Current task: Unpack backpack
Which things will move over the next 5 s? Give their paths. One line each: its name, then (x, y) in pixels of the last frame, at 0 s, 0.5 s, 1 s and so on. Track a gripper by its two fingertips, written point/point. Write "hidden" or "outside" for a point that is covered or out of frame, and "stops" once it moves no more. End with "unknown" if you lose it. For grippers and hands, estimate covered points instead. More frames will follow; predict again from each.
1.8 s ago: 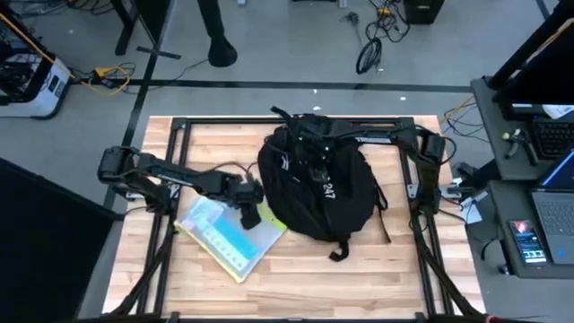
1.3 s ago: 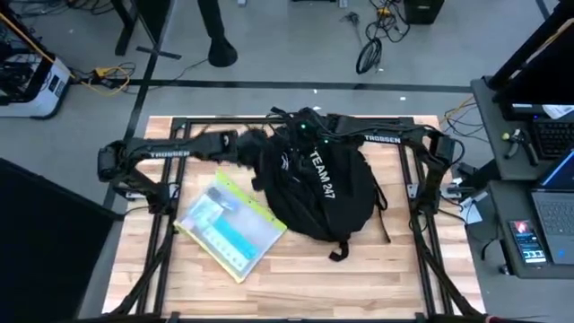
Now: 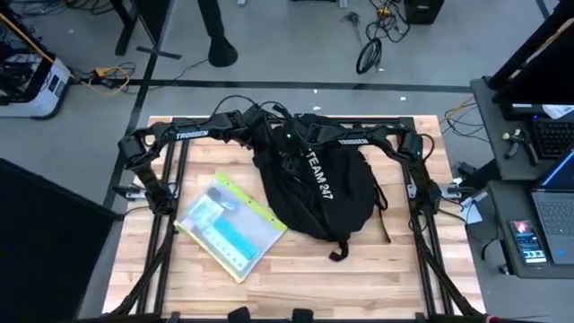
coiled white cable: (286, 161) (291, 157) (294, 162) (296, 172) (297, 176) (297, 176) (290, 167) (273, 179) (259, 191) (257, 200) (257, 200)
left gripper: (280, 154)/(283, 151) (277, 152)/(280, 149) (268, 148)/(272, 145) (255, 143)/(260, 139) (253, 143)/(257, 139) (253, 144)/(257, 140) (252, 142)/(257, 138) (251, 129)/(257, 125) (252, 123)/(259, 117) (263, 137)/(271, 132) (271, 145)/(278, 138)
right gripper: (283, 163)/(279, 156) (290, 158)/(287, 152) (293, 155)/(288, 150) (293, 156)/(285, 148) (300, 170)/(289, 162) (294, 179)/(288, 171) (289, 165)/(285, 161) (274, 169)/(268, 163) (268, 171)/(260, 163) (289, 167)/(281, 157) (289, 163)/(283, 156)

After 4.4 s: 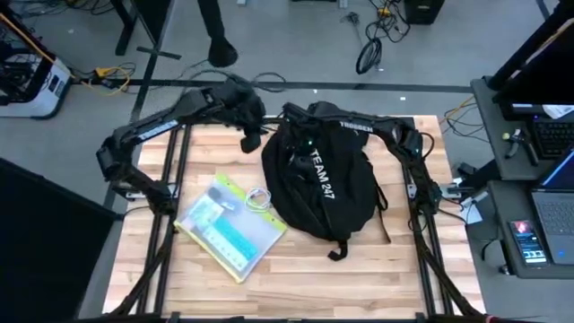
black TEAM 247 backpack: (318, 179) (319, 179) (322, 180) (321, 179) (323, 179) (332, 179) stops
left gripper: (261, 135)/(269, 130) (271, 145)/(278, 137) (272, 145)/(276, 140) (274, 139)/(280, 134) (277, 152)/(281, 148) (281, 170)/(283, 165) (280, 157)/(284, 150) (279, 144)/(285, 135) (285, 149)/(290, 141) (286, 149)/(290, 142) (278, 141)/(284, 134)
right gripper: (289, 168)/(281, 157) (290, 164)/(283, 156) (284, 160)/(280, 154) (282, 154)/(279, 149) (283, 161)/(281, 156) (292, 170)/(290, 164) (289, 165)/(287, 160) (286, 161)/(284, 156) (285, 160)/(283, 156) (283, 162)/(281, 157) (278, 162)/(276, 158)

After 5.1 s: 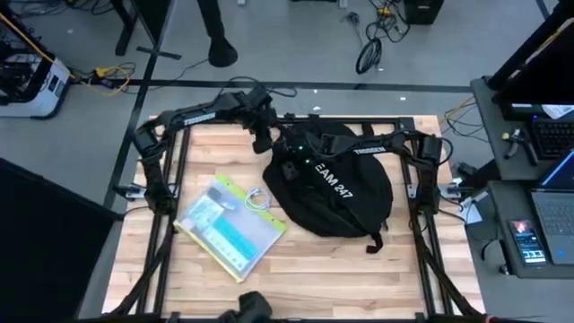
black TEAM 247 backpack: (330, 179) (332, 179) (326, 179) (326, 179) (327, 180) (332, 181) (338, 182) (344, 185) (347, 192) (335, 193) (318, 191)
coiled white cable: (257, 200) (257, 200) (257, 200) (257, 200) (257, 200) (257, 200) (257, 200) (257, 200) (257, 200) (256, 195) (252, 187)
black smartphone: hidden hidden hidden hidden hidden hidden hidden (317, 191) (314, 209) (289, 195) (263, 167)
left gripper: (276, 140)/(283, 133) (286, 146)/(290, 142) (283, 152)/(286, 148) (280, 151)/(284, 148) (278, 151)/(282, 148) (278, 153)/(282, 150) (278, 156)/(282, 152) (276, 151)/(280, 143) (272, 139)/(278, 127) (263, 133)/(270, 121) (245, 129)/(256, 119)
right gripper: (277, 162)/(275, 158) (276, 163)/(274, 158) (272, 171)/(269, 165) (275, 175)/(271, 170) (279, 178)/(274, 173) (291, 177)/(287, 172) (303, 176)/(300, 171) (313, 184)/(310, 180) (313, 201)/(309, 197) (294, 190)/(290, 186) (271, 166)/(268, 161)

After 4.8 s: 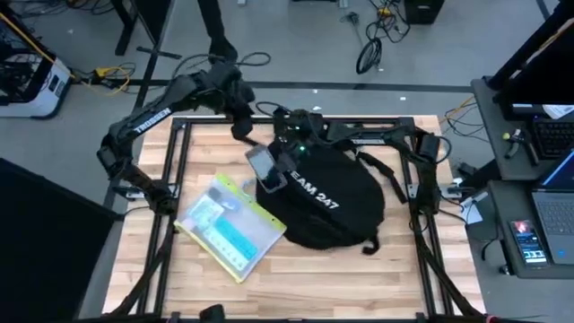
coiled white cable: (254, 188) (248, 184) (246, 182) (246, 182) (246, 181) (250, 176) stops
black smartphone: (265, 169) (258, 165) (256, 164) (255, 164) (242, 162) (237, 159) stops
left gripper: (248, 126)/(257, 115) (241, 135)/(254, 124) (239, 146)/(253, 136) (244, 156)/(253, 148) (241, 158)/(245, 153) (234, 154)/(239, 149) (231, 149)/(238, 144) (231, 143)/(243, 137) (236, 143)/(251, 135) (252, 151)/(263, 142) (268, 159)/(275, 148)
right gripper: (273, 168)/(270, 162) (268, 165)/(265, 159) (266, 164)/(264, 158) (267, 164)/(263, 157) (273, 162)/(266, 148) (283, 159)/(275, 146) (286, 166)/(279, 153) (278, 185)/(273, 171) (276, 191)/(272, 178) (287, 184)/(283, 172) (297, 176)/(295, 167)

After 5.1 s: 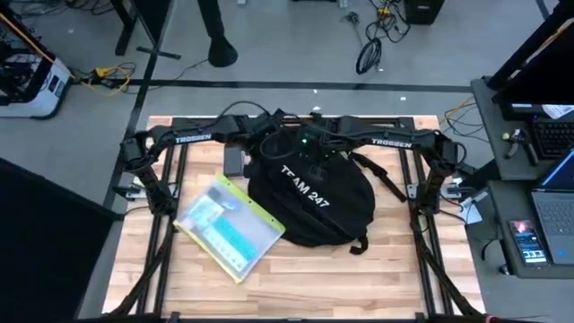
black TEAM 247 backpack: (311, 188) (310, 185) (308, 182) (307, 179) (302, 180) (300, 181) (301, 181) (304, 179) (312, 177) (318, 175) (321, 176)
left gripper: (271, 161)/(277, 150) (276, 153)/(282, 144) (282, 145)/(286, 139) (287, 137)/(291, 134) (285, 137)/(288, 133) (281, 135)/(284, 131) (278, 138)/(281, 134) (277, 146)/(281, 142) (279, 153)/(283, 149) (281, 155)/(284, 151) (283, 160)/(287, 154)
right gripper: (300, 175)/(297, 166) (299, 178)/(296, 170) (298, 181)/(296, 175) (297, 184)/(295, 179) (289, 187)/(287, 182) (289, 190)/(288, 185) (295, 191)/(293, 186) (310, 181)/(308, 177) (322, 168)/(320, 163) (325, 162)/(323, 158) (324, 170)/(322, 165)

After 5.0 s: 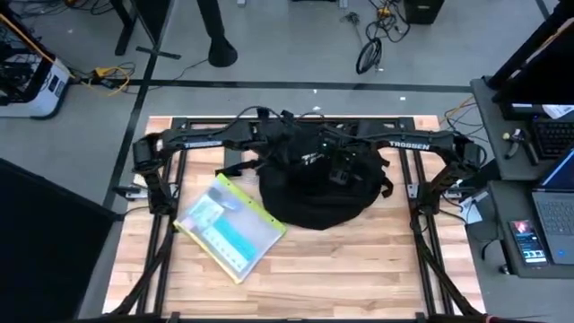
black TEAM 247 backpack: (321, 176) (318, 176) (348, 177) stops
clear pencil pouch with yellow trim: (230, 229) (230, 229) (230, 229) (230, 229) (230, 229) (231, 231) (263, 234) (265, 234) (265, 233) (283, 232) (298, 233)
left gripper: (283, 160)/(287, 154) (274, 162)/(278, 150) (259, 203)/(263, 187) (240, 214)/(248, 203) (206, 221)/(216, 209) (204, 229)/(213, 220) (234, 244)/(239, 236) (215, 238)/(222, 226) (215, 243)/(221, 230) (236, 249)/(239, 235) (251, 255)/(255, 244)
right gripper: (324, 170)/(322, 165) (302, 189)/(300, 182) (327, 188)/(326, 180) (323, 183)/(322, 171) (277, 218)/(276, 207) (258, 233)/(257, 222) (282, 221)/(280, 215) (285, 237)/(283, 230) (288, 245)/(286, 238) stops

